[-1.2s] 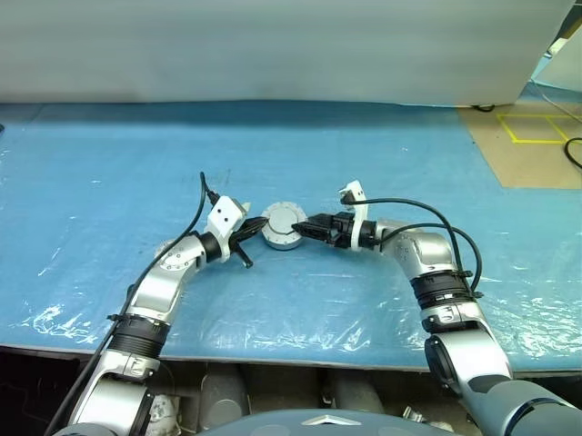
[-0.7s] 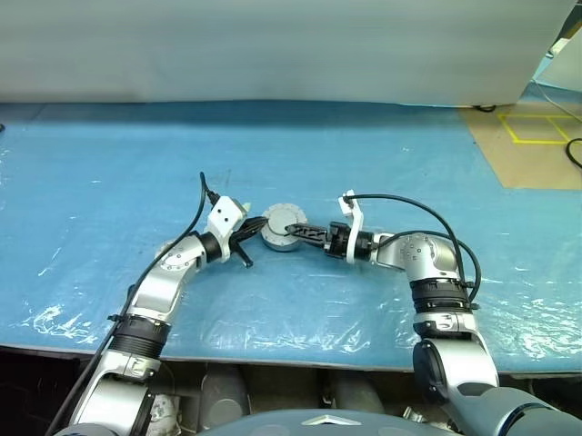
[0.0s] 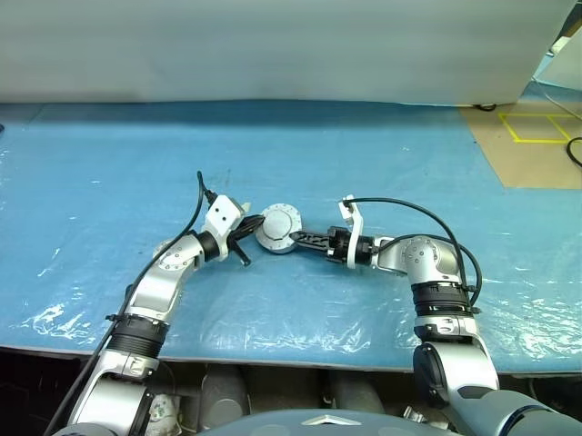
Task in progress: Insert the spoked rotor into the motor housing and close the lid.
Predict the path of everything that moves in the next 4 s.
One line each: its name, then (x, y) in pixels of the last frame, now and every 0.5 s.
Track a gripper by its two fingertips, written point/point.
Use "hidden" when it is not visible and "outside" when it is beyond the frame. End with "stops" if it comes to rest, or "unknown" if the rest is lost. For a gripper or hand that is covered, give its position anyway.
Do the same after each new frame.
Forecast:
round silver motor housing with lid: (278, 228) (272, 222) (270, 199) (270, 176) (266, 176) (258, 184) (261, 187) (215, 172) (173, 185)
left gripper: (266, 216)/(261, 223) (248, 199)/(244, 209) (226, 183)/(224, 193) (234, 172)/(233, 184) (249, 172)/(247, 187) (264, 175)/(258, 191) (272, 178)/(266, 193) (221, 161)/(219, 178) (178, 174)/(178, 188)
right gripper: (289, 235)/(294, 242) (283, 229)/(288, 237) (283, 207)/(286, 217) (283, 185)/(286, 197) (280, 185)/(282, 198) (273, 193)/(277, 205) (277, 189)/(280, 207) (283, 172)/(277, 191) (280, 170)/(274, 188)

